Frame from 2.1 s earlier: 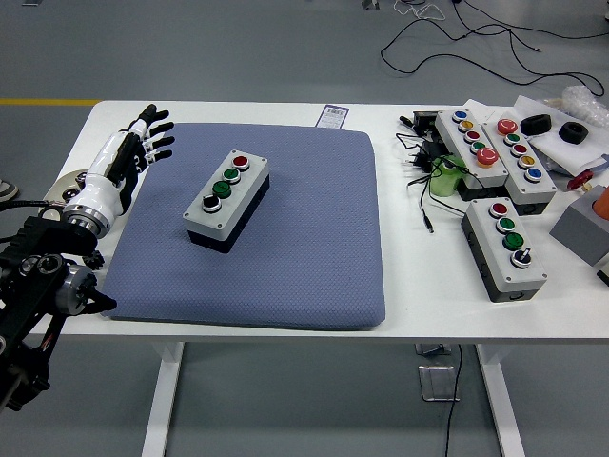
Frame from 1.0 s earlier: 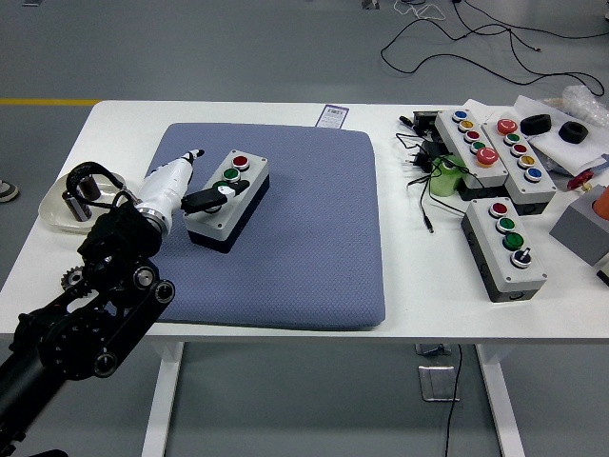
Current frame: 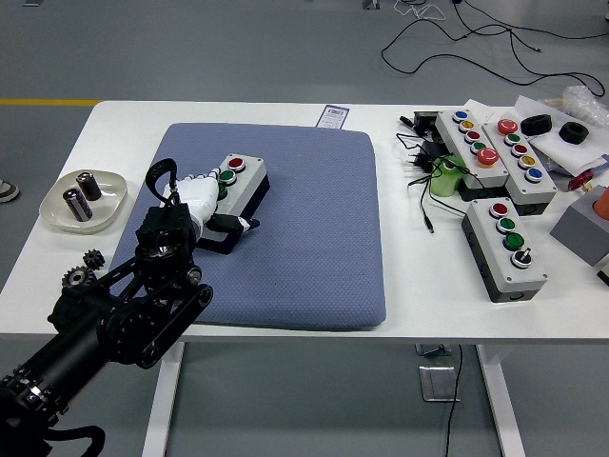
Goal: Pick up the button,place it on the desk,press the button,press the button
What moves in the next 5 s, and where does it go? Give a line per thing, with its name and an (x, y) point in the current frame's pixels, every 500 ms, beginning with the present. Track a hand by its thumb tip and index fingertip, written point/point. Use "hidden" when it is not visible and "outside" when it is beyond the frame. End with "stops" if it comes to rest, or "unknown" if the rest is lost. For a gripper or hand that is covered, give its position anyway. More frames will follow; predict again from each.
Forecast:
grey button box with four controls: (226, 203) (226, 204) (232, 203) (249, 208) (274, 235) (275, 247) (269, 246) stops
white and black robot hand: (258, 223)/(218, 170) (245, 233)/(213, 174) (241, 228)/(218, 172) (251, 232)/(244, 175) (260, 261)/(282, 199) (255, 273)/(289, 213) (260, 254)/(283, 192) (304, 178)/(290, 108) (304, 187)/(289, 186) (298, 228)/(285, 224) (294, 224)/(283, 217)

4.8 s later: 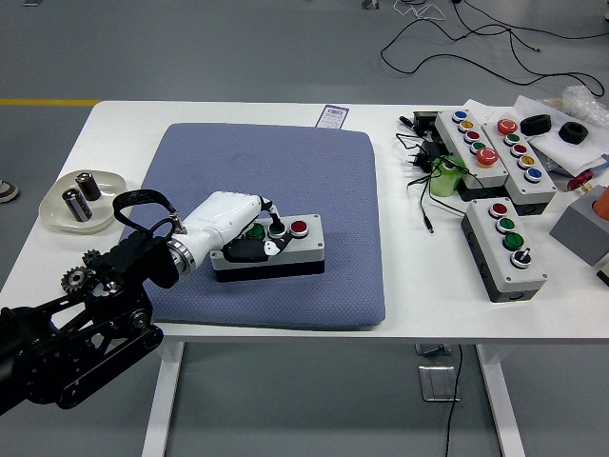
white and black robot hand: (290, 234)/(279, 228) (300, 209)/(288, 201) (322, 227)/(308, 217) (314, 242)/(301, 232) (296, 153)/(287, 139) (188, 133)/(182, 124) (166, 143)/(172, 150) (160, 151)/(172, 165) (163, 157)/(175, 172) (166, 164)/(177, 178) (172, 170)/(180, 184)

